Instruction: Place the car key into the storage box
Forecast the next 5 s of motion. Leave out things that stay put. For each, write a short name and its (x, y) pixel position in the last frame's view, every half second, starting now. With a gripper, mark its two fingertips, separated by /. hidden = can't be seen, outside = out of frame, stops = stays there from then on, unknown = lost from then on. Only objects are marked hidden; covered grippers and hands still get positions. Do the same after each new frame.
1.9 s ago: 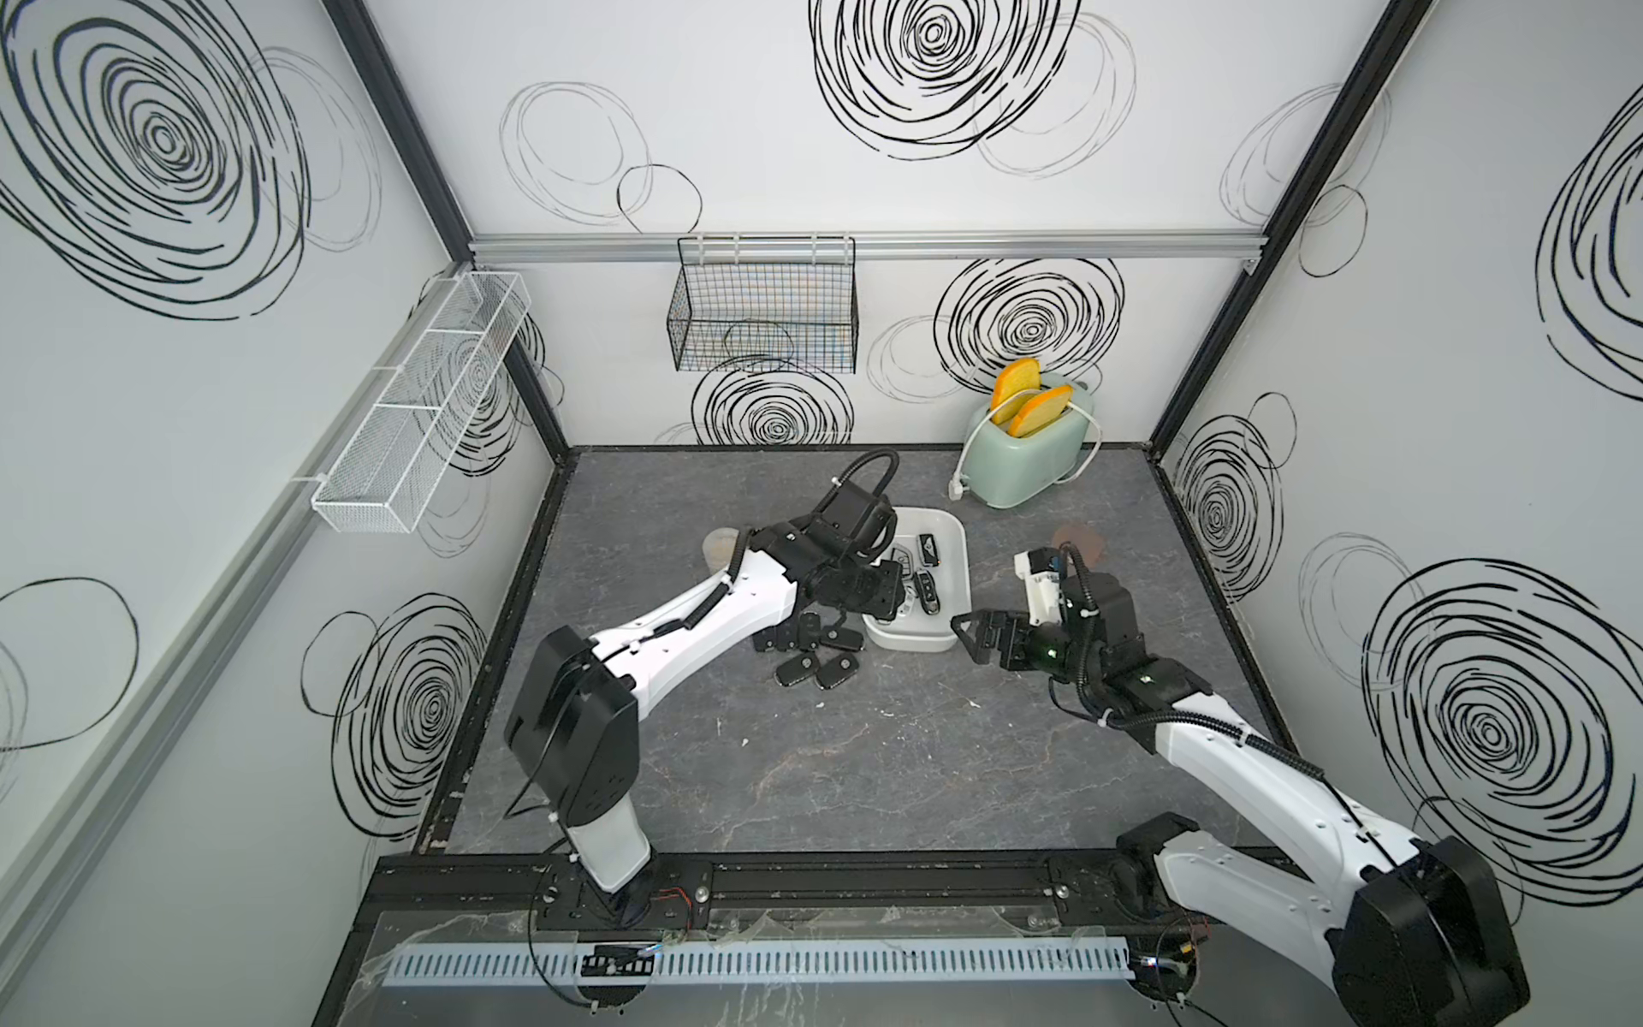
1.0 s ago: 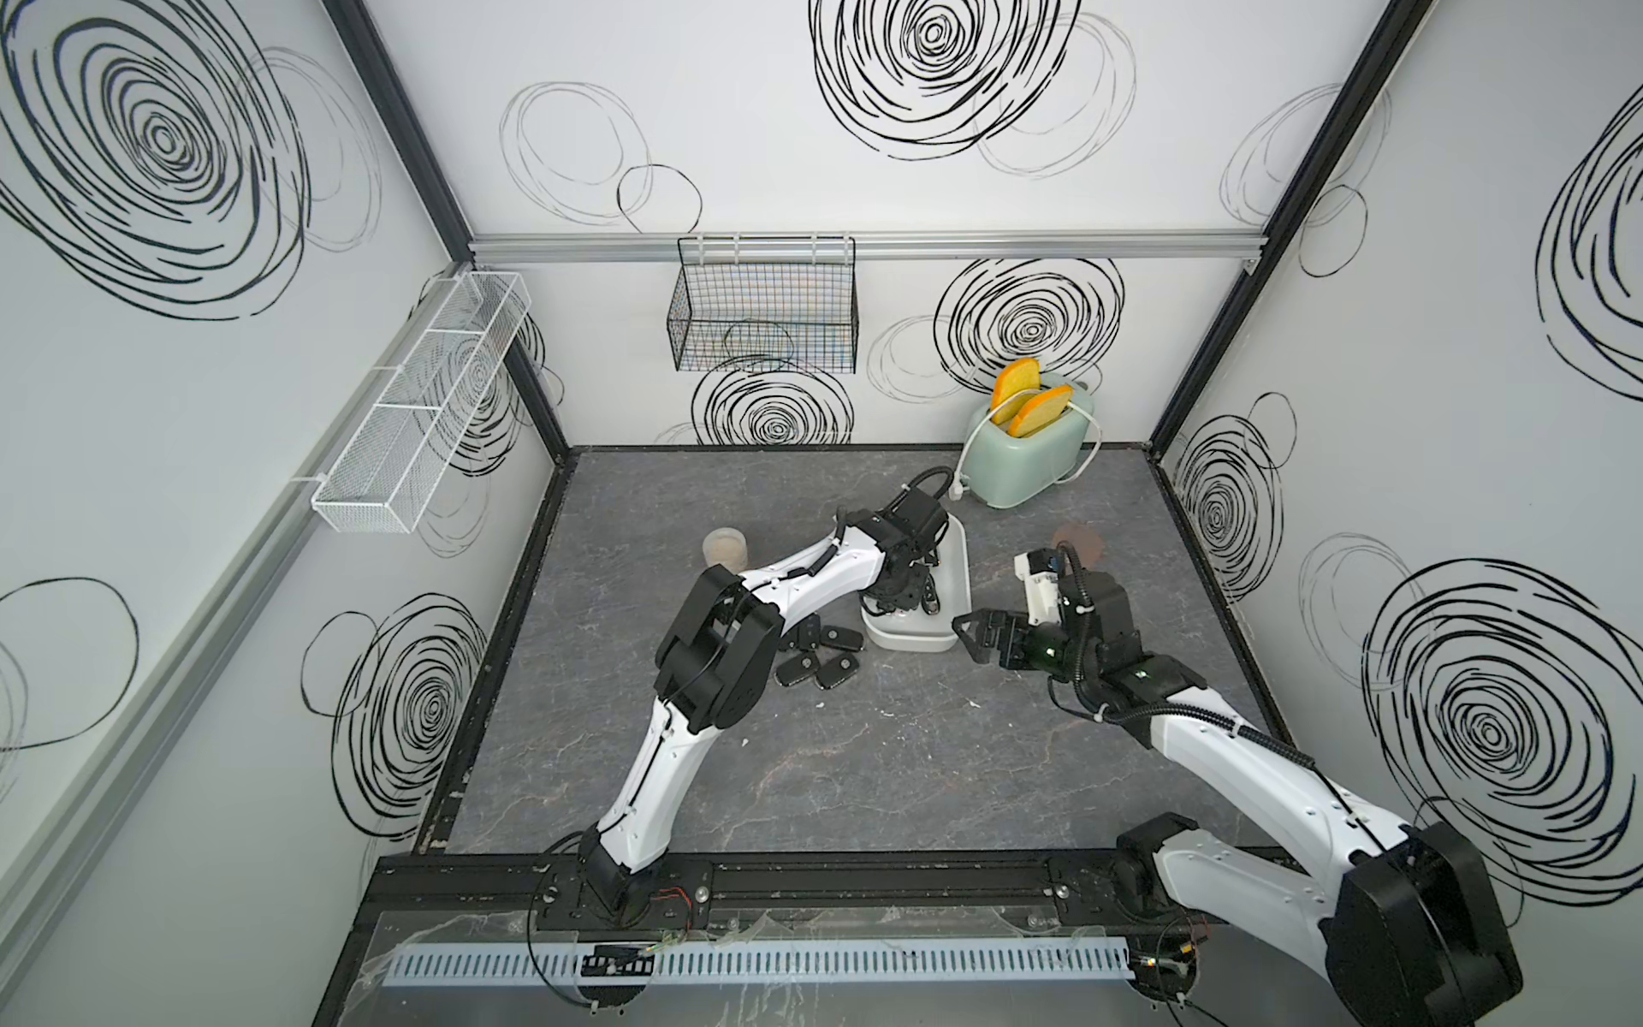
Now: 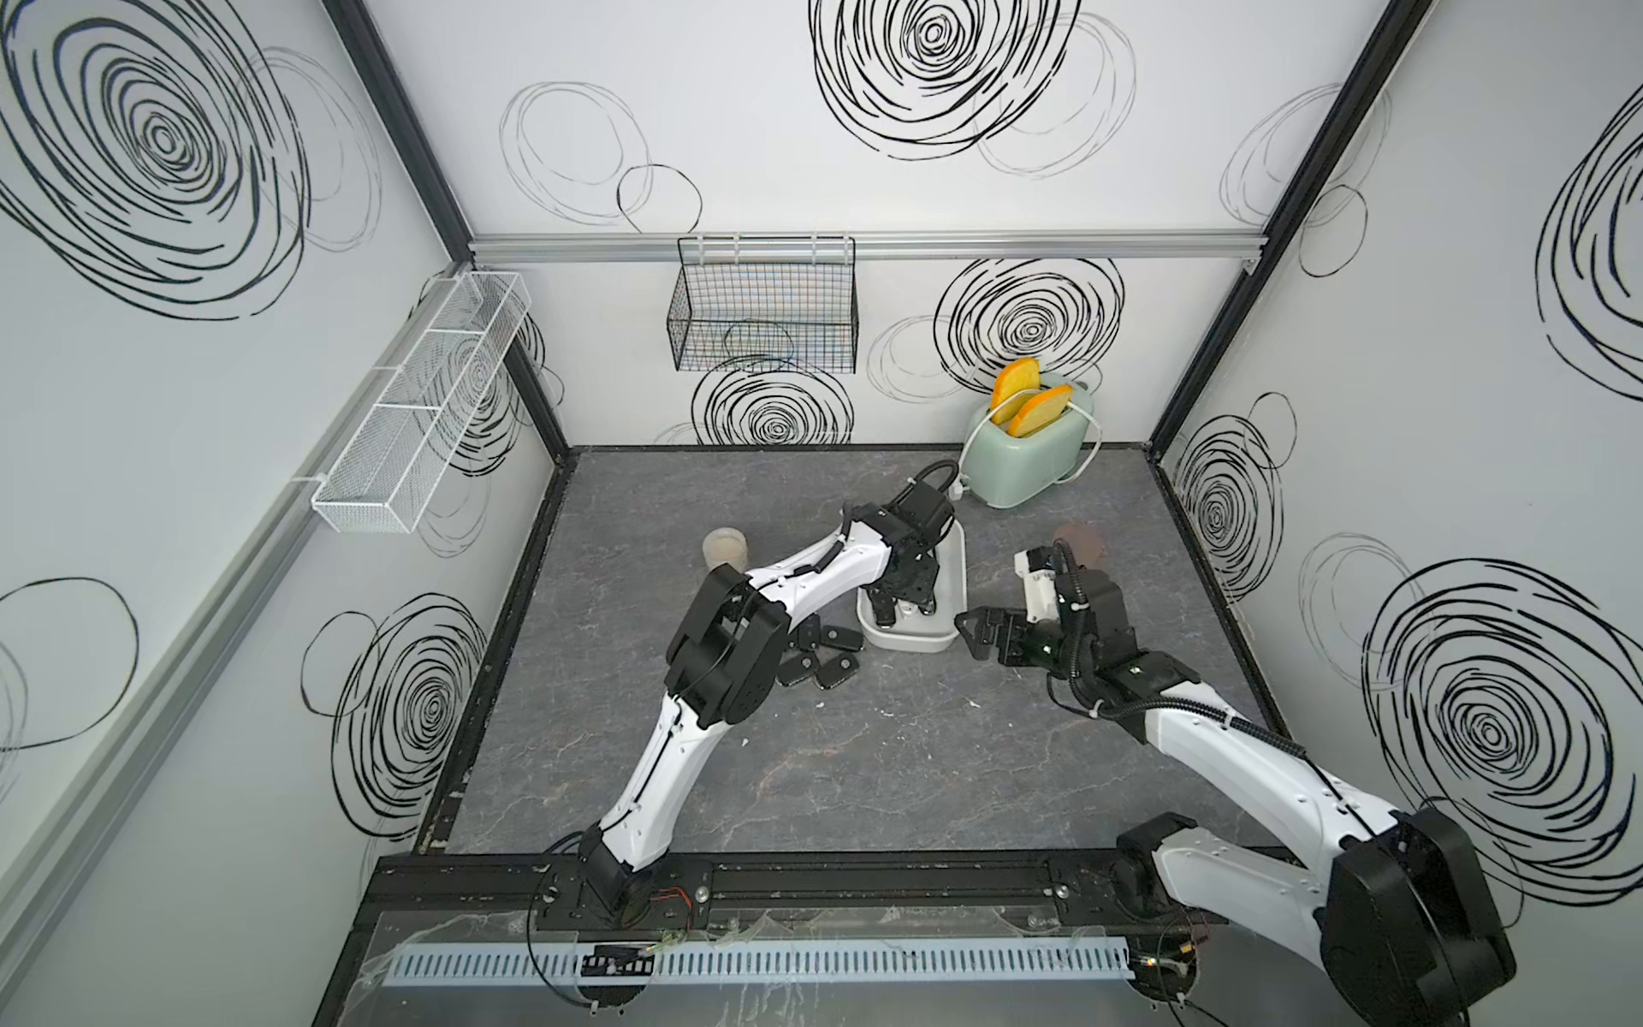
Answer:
black car key: (837, 670) (837, 670) (837, 670) (837, 670) (837, 670) (837, 670) (837, 669) (837, 666) (837, 663) (847, 637) (887, 551)
left gripper: (929, 608)/(886, 619) (916, 496)/(913, 532) (857, 513)/(865, 552) (794, 578)/(802, 617) (747, 603)/(757, 634) (734, 613)/(744, 643) (737, 615)/(747, 646) (738, 608)/(749, 639) (739, 601)/(751, 632) (743, 596)/(755, 627) (758, 598)/(768, 632)
right gripper: (976, 657)/(955, 619) (951, 615)/(932, 578) (916, 616)/(900, 578) (864, 692)/(844, 655) (834, 710)/(800, 670) (825, 721)/(791, 685) (828, 724)/(800, 693) (835, 708)/(808, 679) (842, 693)/(815, 666) (855, 657)/(832, 631) (886, 571)/(876, 540)

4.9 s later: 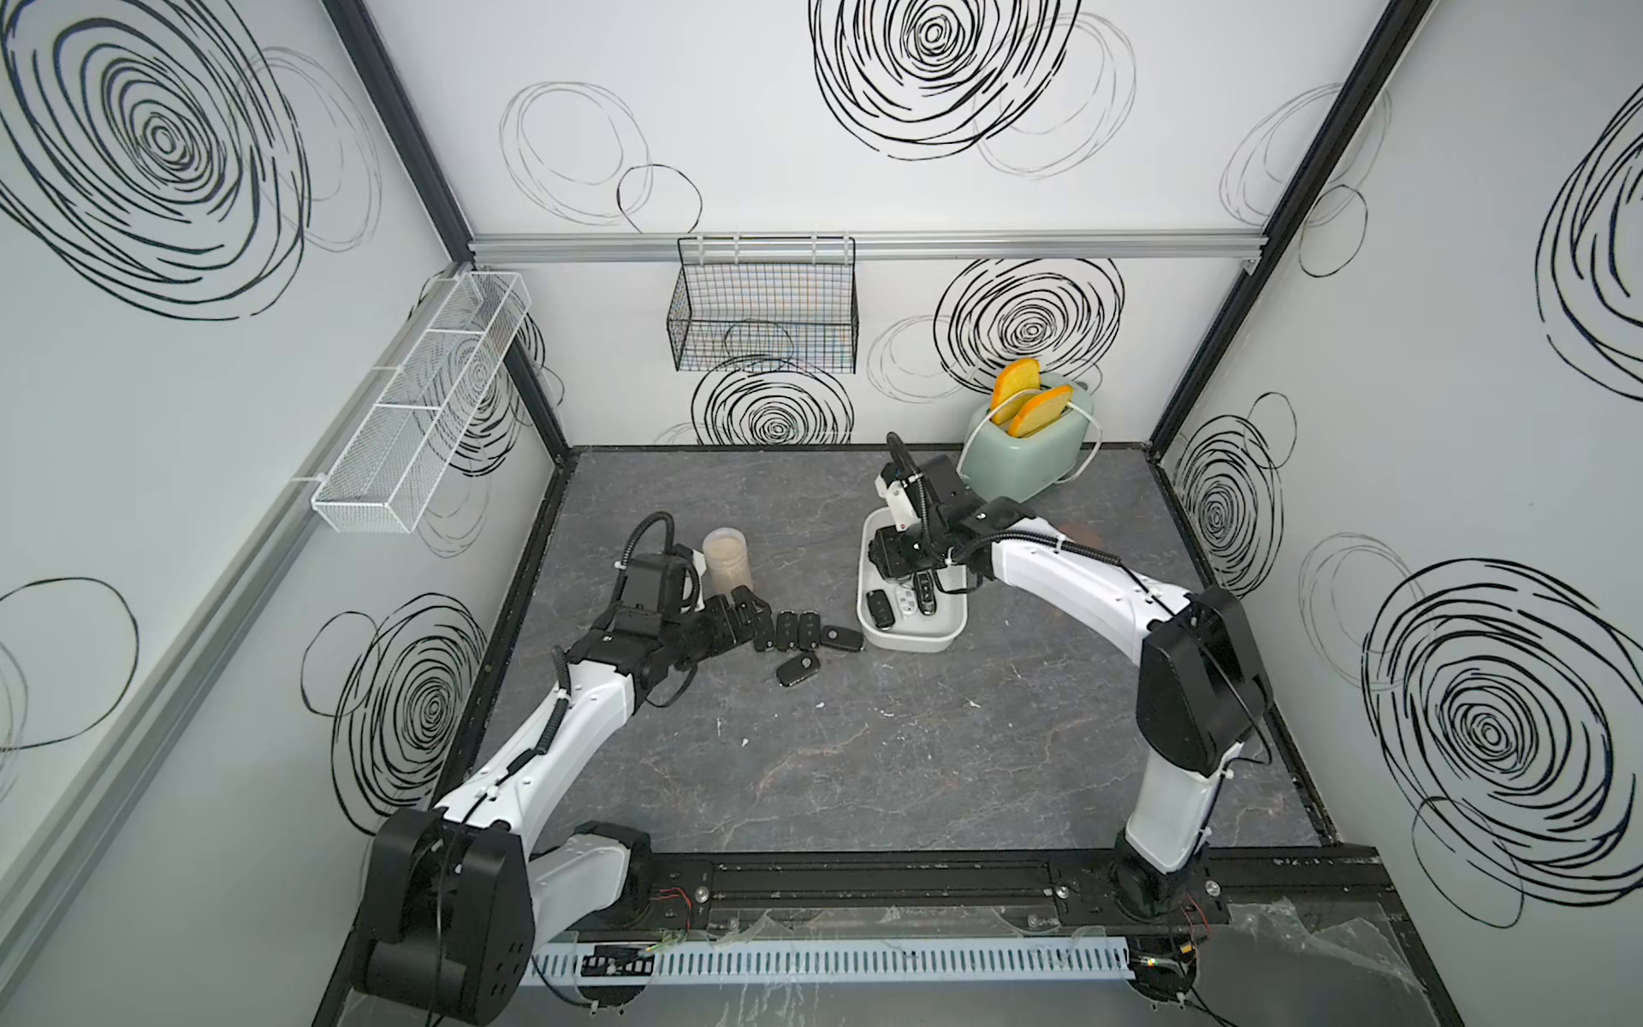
left gripper: (757, 596)/(768, 629) (760, 606)/(768, 642) (752, 626)/(760, 660) (745, 637)/(753, 673) (750, 637)/(758, 674) (757, 636)/(766, 672) (757, 634)/(767, 670) stops
right gripper: (883, 573)/(873, 542) (893, 567)/(886, 534) (883, 570)/(875, 537) (868, 568)/(869, 527) (872, 589)/(870, 549) (863, 636)/(851, 598) (824, 663)/(809, 630) (817, 647)/(797, 609) (822, 652)/(802, 615) (828, 668)/(810, 640) (837, 675)/(817, 645)

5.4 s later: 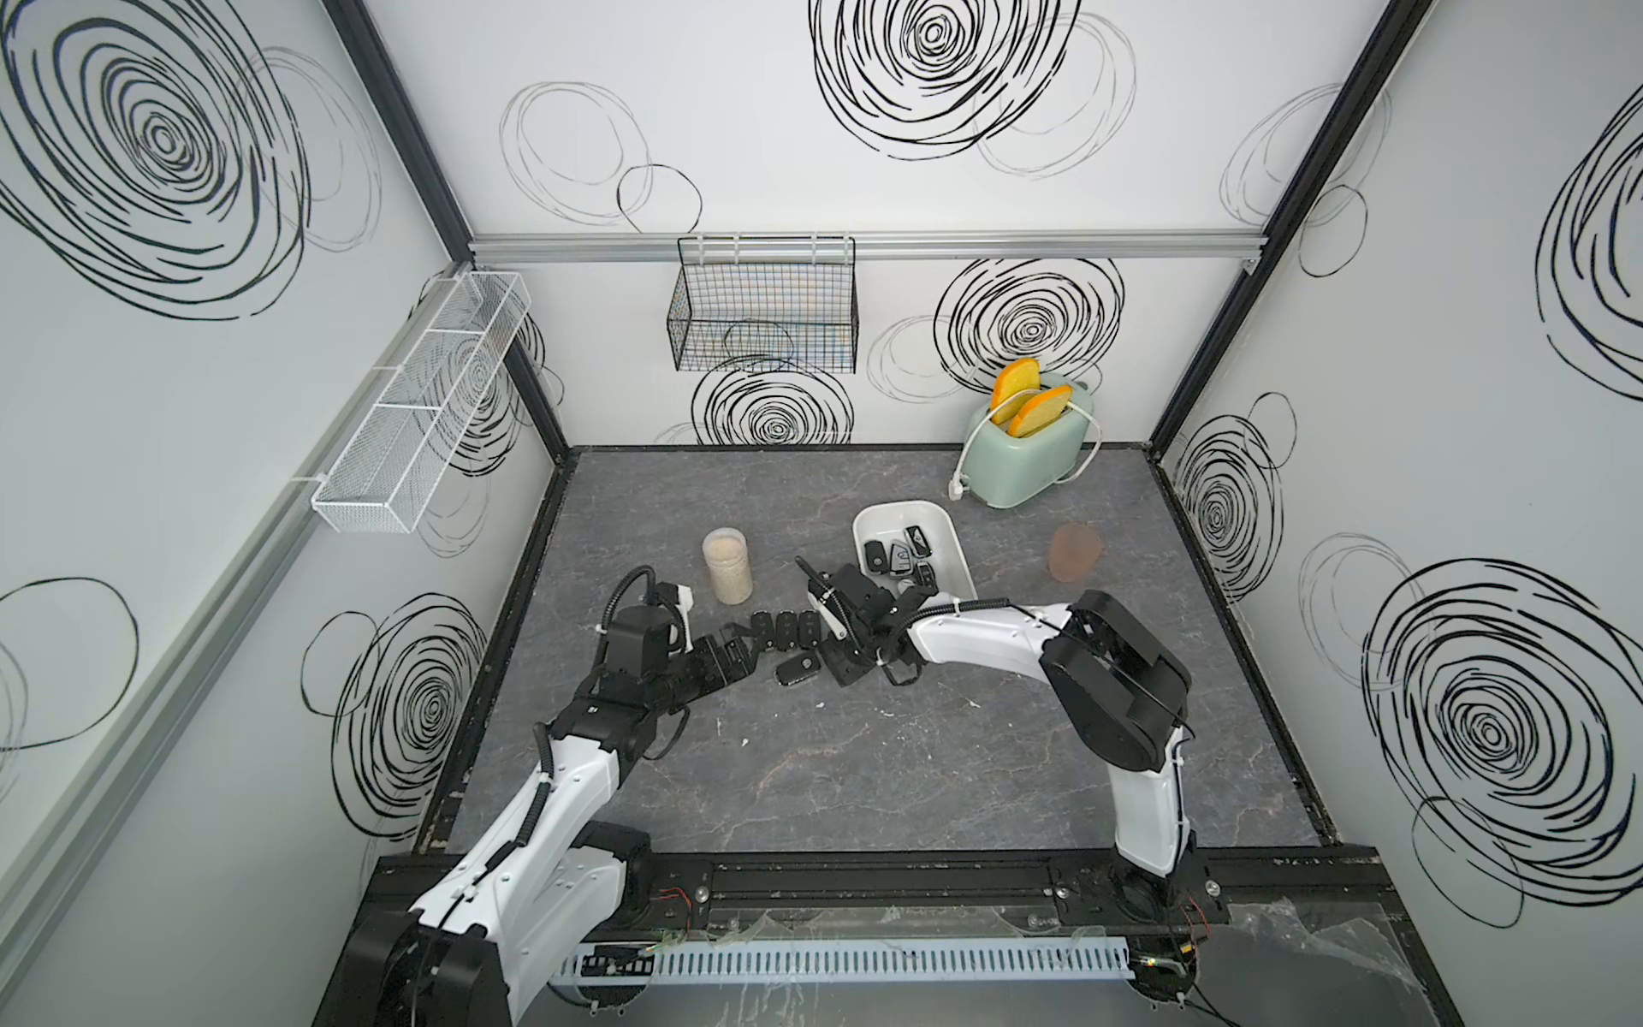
black car key: (839, 652) (842, 644) (868, 606) (911, 575) (924, 583) (909, 575) stops
left gripper: (744, 632)/(757, 668) (746, 632)/(759, 667) (756, 632)/(766, 666) (783, 626)/(788, 662) (788, 608)/(793, 652) (778, 619)/(783, 662) (776, 621)/(781, 665) (783, 619)/(787, 662) (796, 608)/(794, 650) (790, 616)/(777, 649) (784, 621)/(767, 650)
right gripper: (845, 680)/(824, 650) (847, 672)/(827, 643) (873, 627)/(854, 597) (914, 596)/(899, 560) (927, 603)/(914, 570) (909, 596)/(896, 562) (907, 591)/(893, 549) (915, 593)/(902, 550) (933, 644)/(908, 605) (935, 667)/(903, 629) (934, 670)/(901, 630)

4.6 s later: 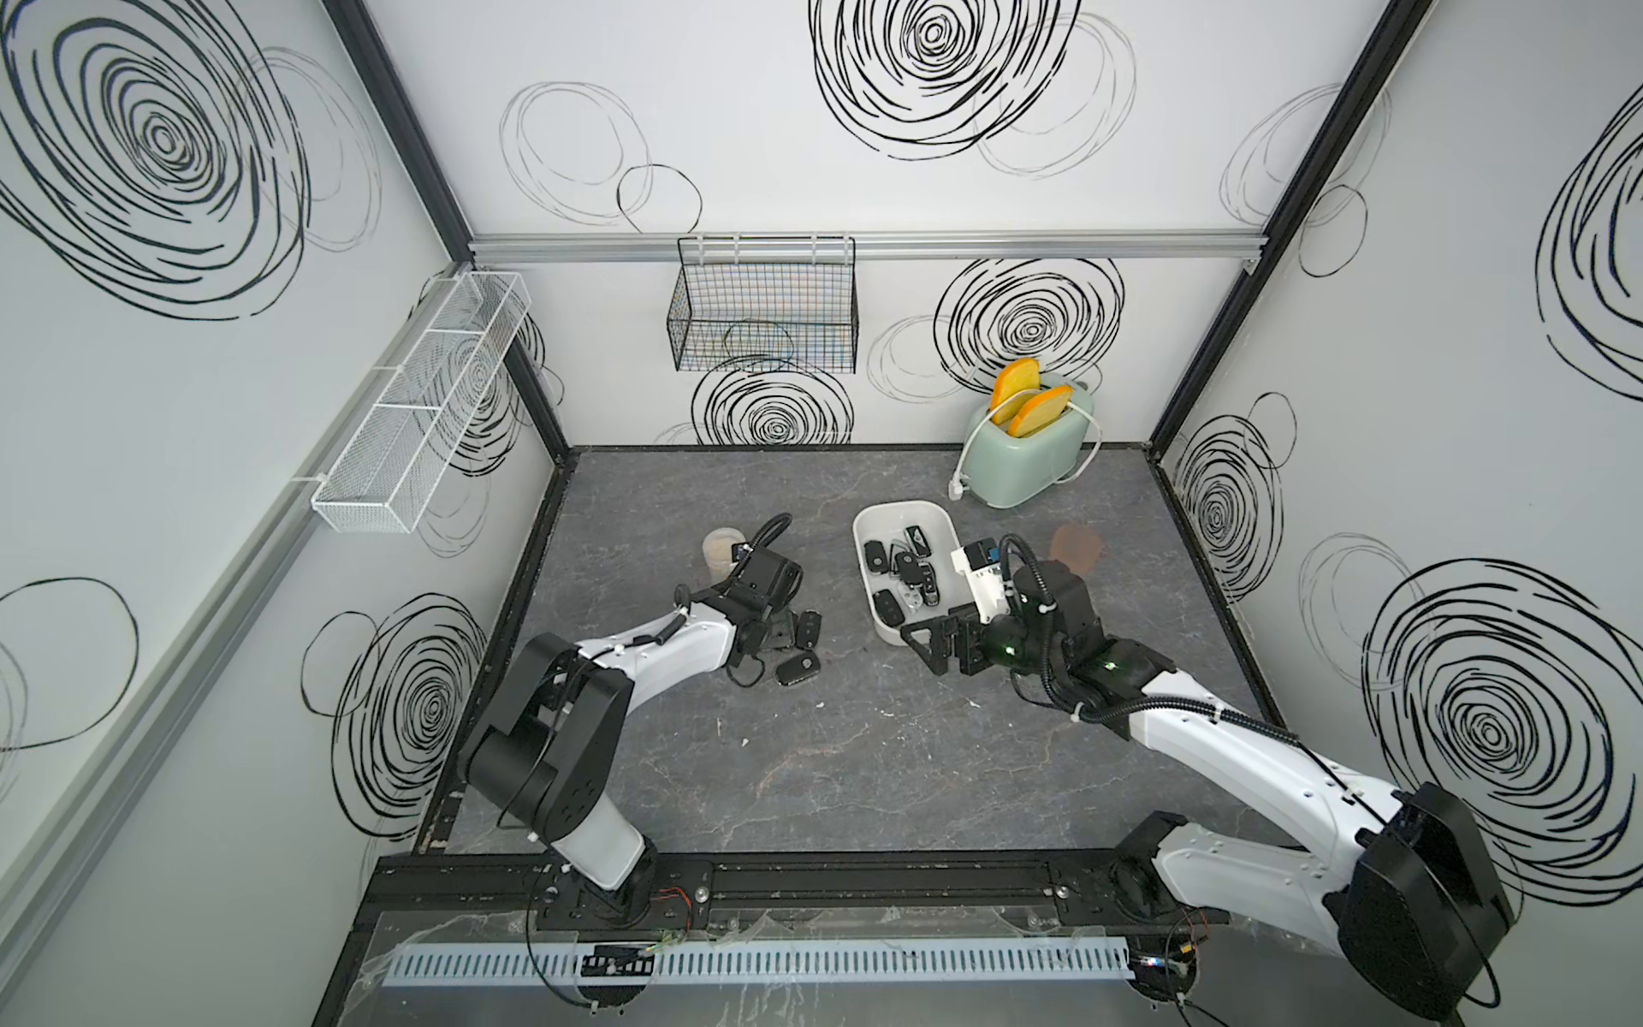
black car key: (763, 632) (763, 632) (763, 632) (763, 632) (778, 626) (830, 613) (917, 603) (929, 612) stops
left gripper: (788, 619)/(773, 650) (783, 621)/(765, 650) (777, 621)/(760, 649) (773, 621)/(760, 644) (788, 615)/(777, 640) (840, 600)/(832, 629) (930, 591)/(919, 618) (945, 601)/(929, 627) (940, 597)/(924, 630) (916, 580)/(908, 621) (857, 581)/(856, 625)
right gripper: (934, 670)/(901, 632) (934, 670)/(901, 629) (934, 668)/(901, 626) (934, 668)/(901, 626) (937, 669)/(905, 628) (945, 674)/(917, 633) (959, 680)/(930, 640) (963, 680)/(935, 641) (963, 679)/(935, 638) (953, 672)/(925, 632) (916, 668)/(887, 633)

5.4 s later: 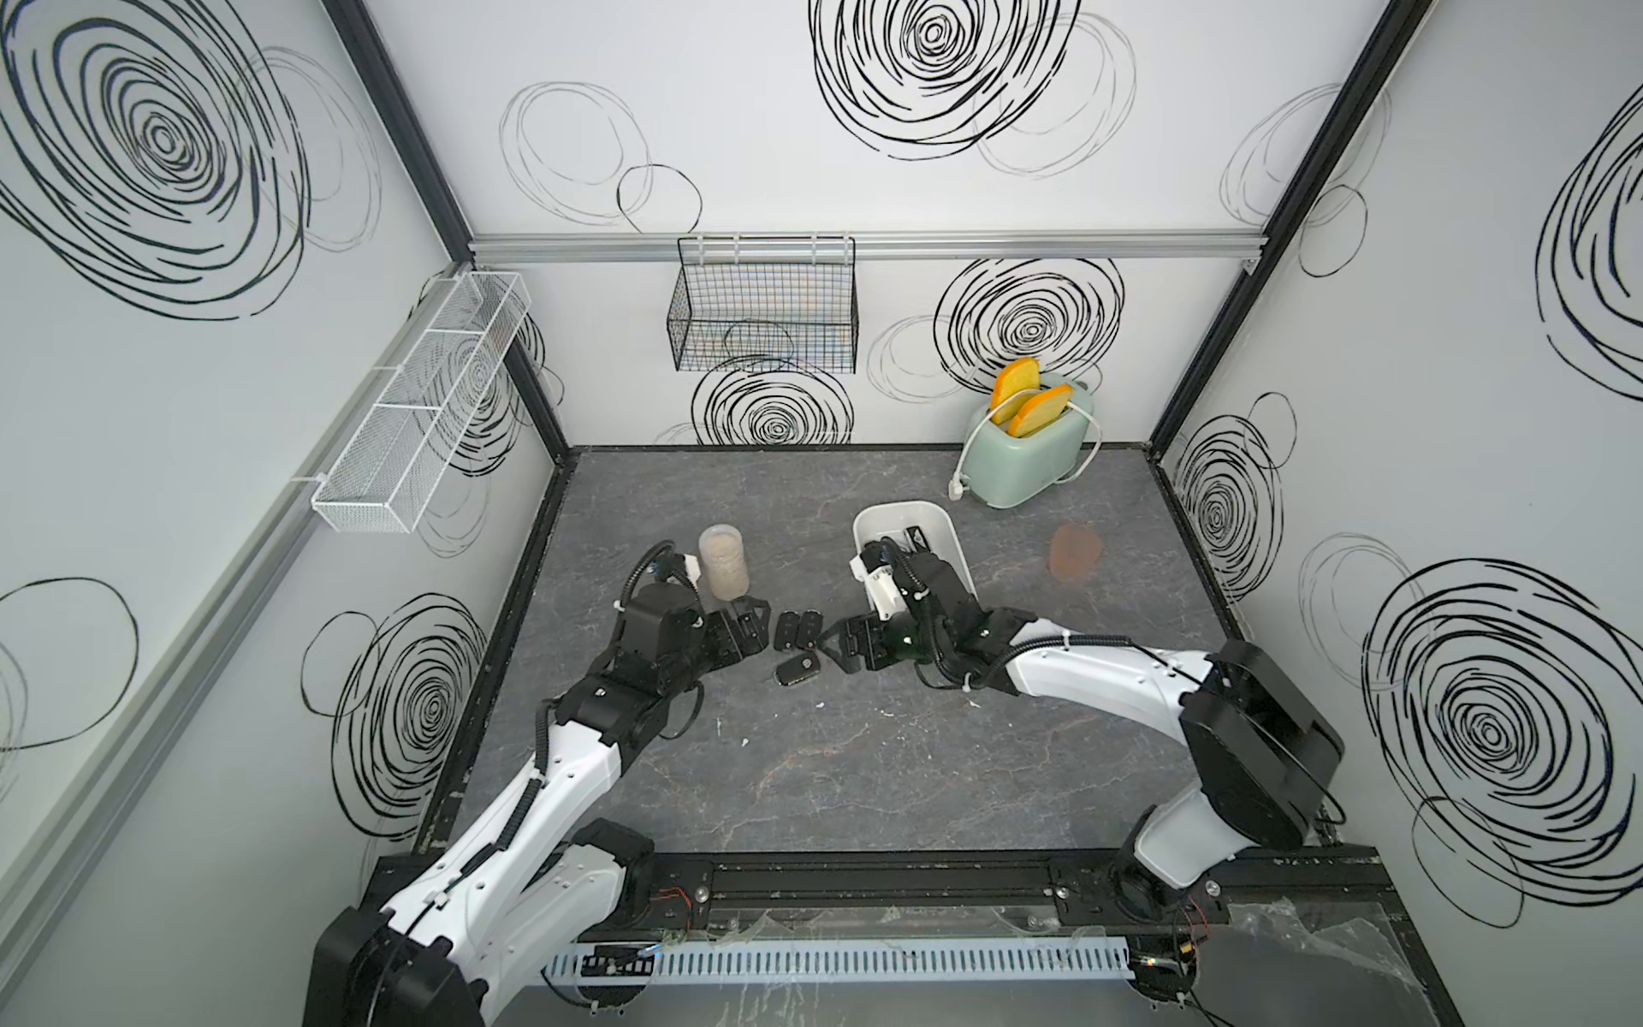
black car key: (809, 629) (809, 629) (809, 629) (809, 629) (805, 629) (804, 631) (836, 605) (899, 586) (922, 601) stops
left gripper: (763, 603)/(765, 644) (741, 625)/(752, 662) (737, 632)/(750, 668) (737, 632)/(750, 668) (737, 632)/(750, 668) (737, 632)/(750, 668) (745, 625)/(758, 661) (769, 631)/(778, 667) (778, 634)/(786, 670) (779, 633)/(787, 670) (792, 620)/(795, 666)
right gripper: (847, 670)/(819, 642) (816, 655)/(802, 621) (807, 650)/(794, 614) (810, 650)/(797, 614) (807, 648)/(794, 616) (806, 649)/(793, 618) (839, 627)/(822, 594) (902, 607)/(887, 573) (924, 619)/(911, 584) (920, 621)/(905, 575) (910, 600)/(898, 556)

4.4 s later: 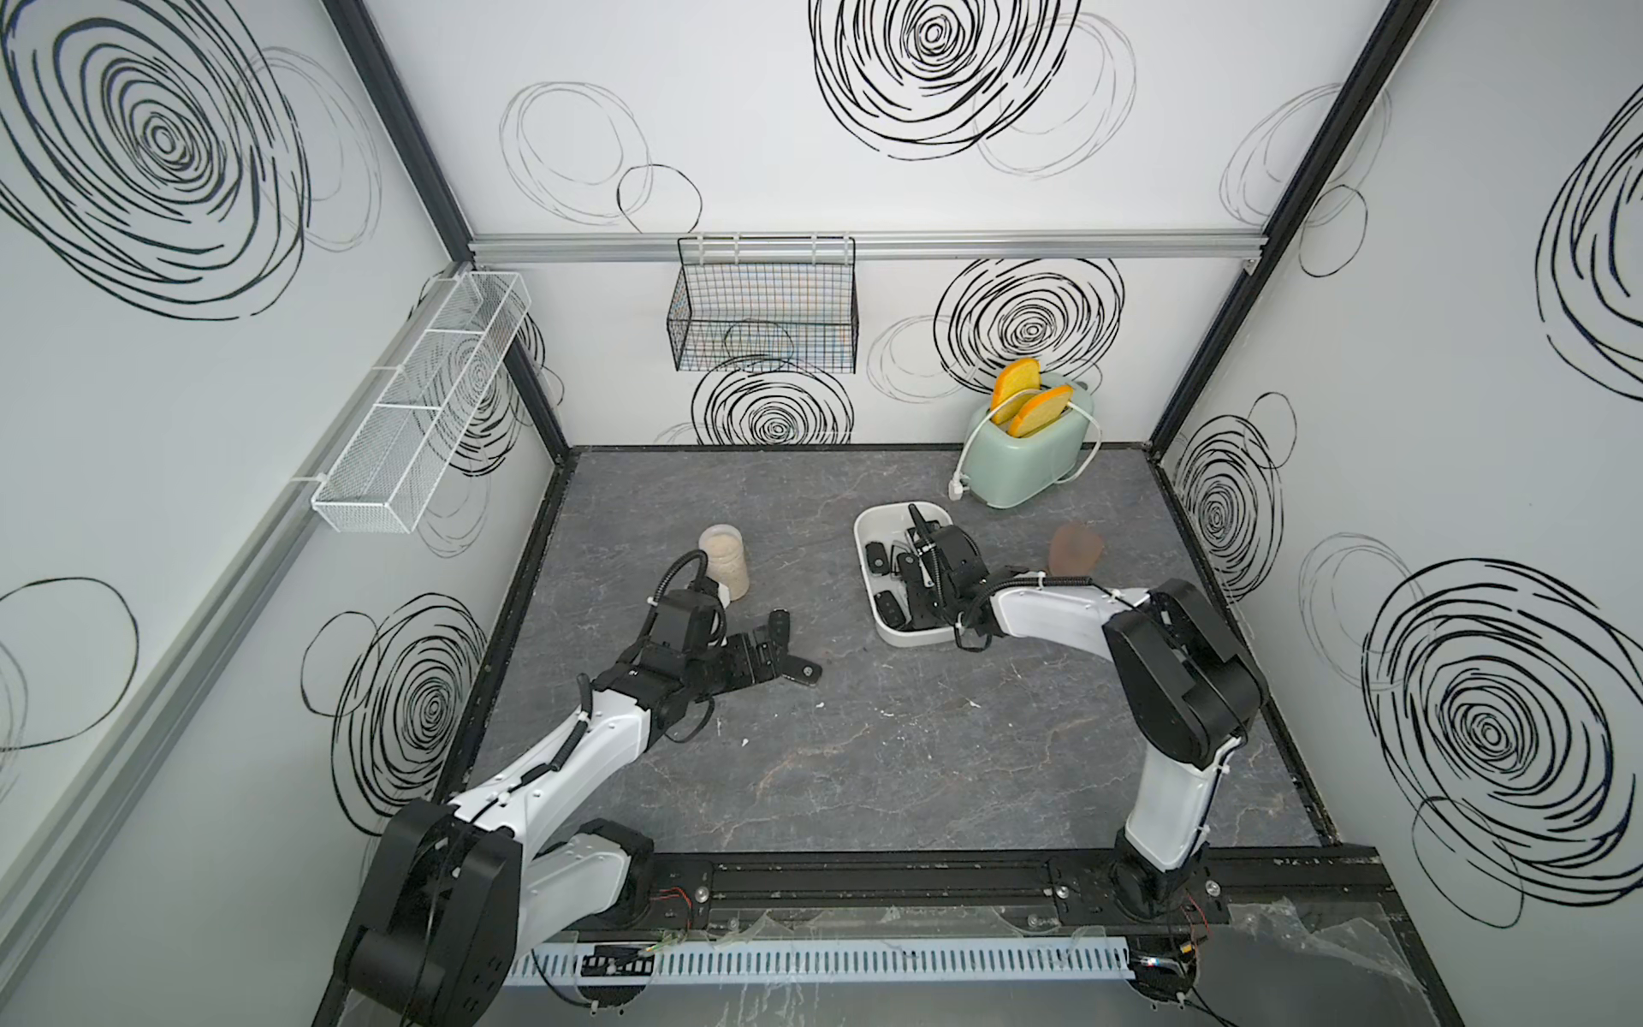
black car key: (778, 629) (778, 629) (778, 629) (781, 629) (783, 629) (785, 629) (841, 600) (897, 589) (903, 598) stops
left gripper: (778, 634)/(786, 670) (790, 622)/(794, 667) (803, 615)/(802, 661) (807, 614)/(802, 655) (804, 616)/(795, 650) (801, 619)/(791, 647) (859, 588)/(851, 618) (911, 576)/(900, 604) (917, 589)/(904, 615) (926, 597)/(904, 626) (926, 584)/(901, 623)
right gripper: (922, 624)/(906, 578) (911, 603)/(899, 558) (916, 618)/(899, 575) (927, 654)/(900, 616) (930, 668)/(900, 630) (934, 665)/(903, 629) (937, 670)/(906, 629) (949, 668)/(921, 629) stops

